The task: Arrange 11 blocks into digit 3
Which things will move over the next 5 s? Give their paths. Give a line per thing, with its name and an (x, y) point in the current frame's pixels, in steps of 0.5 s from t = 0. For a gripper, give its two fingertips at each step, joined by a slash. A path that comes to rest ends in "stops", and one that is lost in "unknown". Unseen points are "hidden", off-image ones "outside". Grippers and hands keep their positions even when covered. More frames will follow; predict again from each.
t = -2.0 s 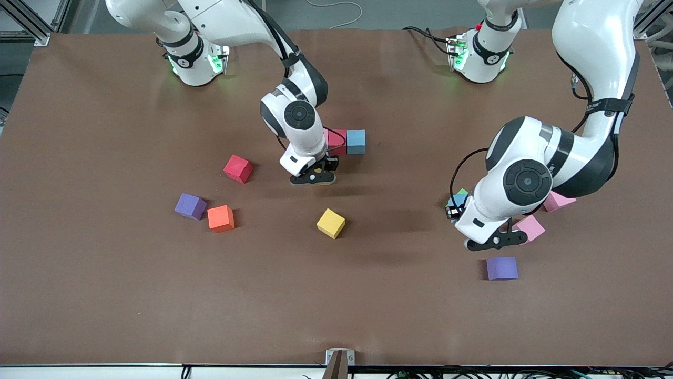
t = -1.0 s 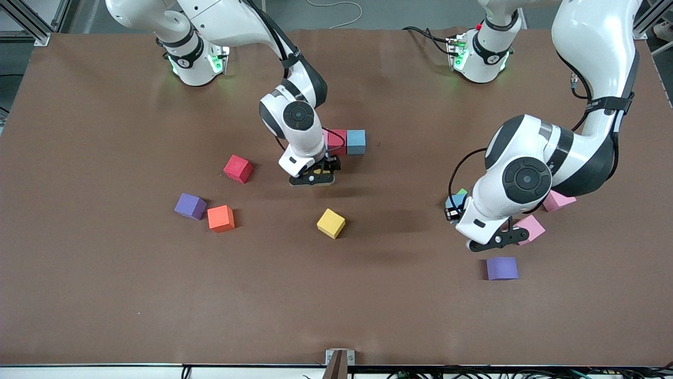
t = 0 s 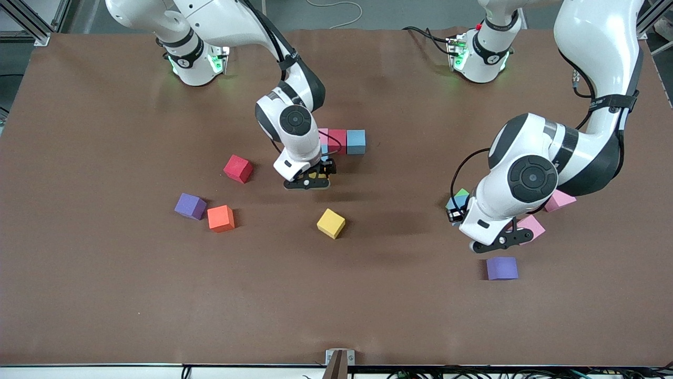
light blue block: (456, 206) (453, 205) (450, 204) (448, 203) (441, 202) (419, 199) (396, 195) (382, 191) (367, 185) (357, 180) (348, 175)
orange block: (221, 218) (221, 218) (221, 218) (221, 218) (221, 218) (221, 218) (221, 219) (227, 221) (249, 220) (259, 218) (252, 219)
robot's left gripper: (458, 218)/(475, 213) (456, 217)/(472, 212) (449, 215)/(466, 209) (447, 215)/(463, 209) (444, 214)/(460, 208) (421, 209)/(436, 201) (399, 205)/(410, 194) (387, 202)/(392, 188) (373, 192)/(374, 179) (364, 184)/(362, 171) (356, 179)/(354, 166)
robot's right gripper: (299, 177)/(326, 176) (296, 176)/(324, 175) (242, 197)/(271, 203) (205, 203)/(233, 214) (203, 206)/(221, 228) (212, 207)/(223, 232) (211, 209)/(220, 232) (216, 216)/(224, 230) (243, 217)/(255, 228) (250, 216)/(268, 219) (240, 221)/(257, 222)

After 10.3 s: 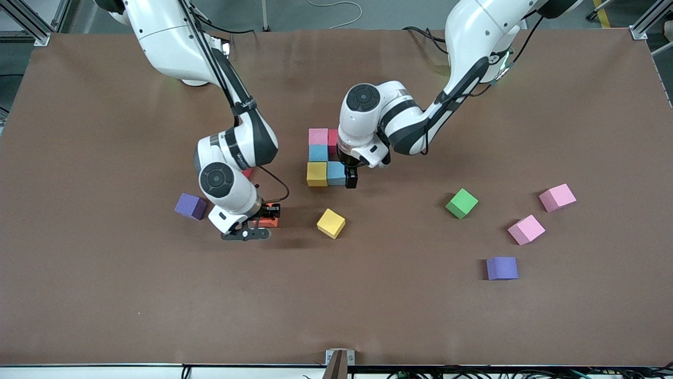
orange block: (267, 215) (298, 208) (313, 201) (317, 198) stops
green block: (462, 203) (462, 203) hidden hidden (462, 203) (462, 203) (461, 204) (459, 206) (444, 209) (426, 206) (402, 195)
robot's left gripper: (349, 185)/(346, 160) (380, 198)/(380, 169) (422, 224)/(430, 195) (445, 223)/(462, 197) (472, 224)/(491, 202) (461, 218)/(477, 197) (462, 216)/(477, 196) (462, 217)/(471, 205) (458, 229)/(467, 216) (433, 219)/(441, 203) (408, 207)/(413, 191)
robot's right gripper: (256, 218)/(273, 217) (287, 210)/(305, 208) (304, 202)/(320, 201) (305, 201)/(322, 200) (306, 198)/(323, 198) (306, 198)/(323, 197) (307, 197)/(324, 197) (307, 197)/(324, 196) (307, 197)/(324, 196) (306, 197)/(324, 196) (301, 197)/(328, 195)

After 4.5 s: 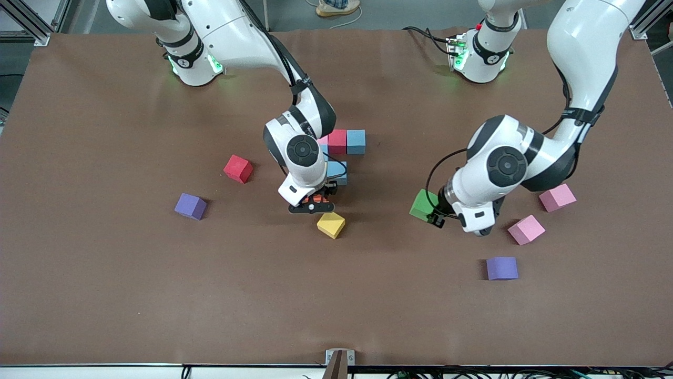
green block: (425, 205) (400, 195) (384, 186) (371, 181) (362, 178) stops
robot's left gripper: (431, 218)/(438, 203) (407, 206)/(411, 190) (390, 195)/(391, 179) (377, 188)/(376, 173) (371, 185)/(370, 170) stops
robot's right gripper: (306, 197)/(325, 196) (301, 197)/(329, 196) (295, 204)/(323, 203) (244, 222)/(275, 227) (194, 224)/(223, 231) (175, 210)/(202, 218) (170, 203)/(195, 213) (170, 203)/(195, 213) (174, 202)/(199, 211) (174, 202)/(199, 212) (180, 209)/(205, 221)

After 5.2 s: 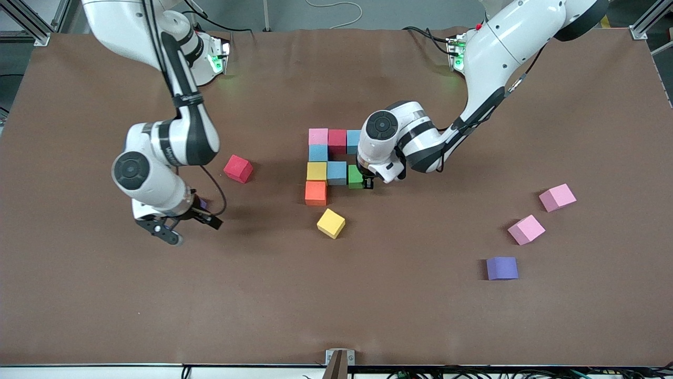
yellow block: (331, 223) (331, 223) (331, 223) (331, 223) (332, 224) (332, 224) (326, 224) (320, 221) (317, 218) stops
robot's left gripper: (366, 184)/(366, 170) (365, 183)/(365, 169) (364, 182)/(364, 168) (364, 182)/(364, 168) (364, 183)/(364, 165) (363, 186)/(363, 161) (364, 188)/(364, 162) (367, 194)/(368, 167) (386, 217)/(391, 189) (408, 232)/(422, 207) (432, 230)/(455, 208)
robot's right gripper: (195, 211)/(219, 226) (273, 216)/(295, 233) (316, 211)/(338, 229) (322, 214)/(344, 230) (323, 216)/(341, 230) (323, 224)/(339, 227) (317, 225)/(334, 226) (311, 218)/(328, 219) (308, 216)/(324, 217) stops

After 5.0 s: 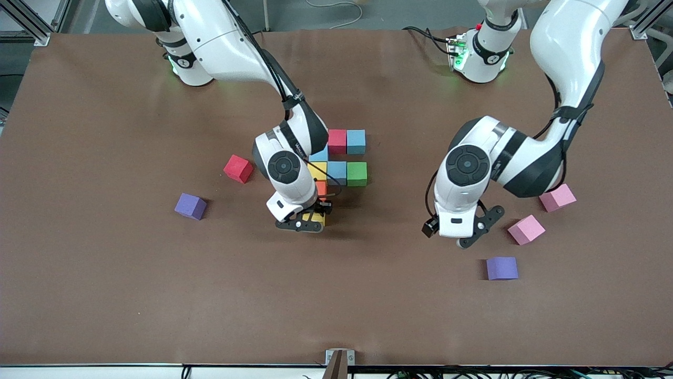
robot's left gripper: (434, 230)/(457, 209) (471, 230)/(502, 212) (496, 208)/(537, 201) (563, 146)/(612, 143) (584, 124)/(632, 121) (581, 132)/(629, 130) (583, 138)/(631, 136) (582, 143)/(631, 143) stops
robot's right gripper: (306, 213)/(322, 214) (307, 212)/(323, 213) (306, 211)/(323, 212) (306, 210)/(322, 211) (306, 210)/(323, 211) (300, 210)/(328, 211) (302, 211)/(329, 212) (295, 216)/(324, 218) (241, 219)/(271, 223) (188, 218)/(219, 224) (171, 214)/(201, 221)

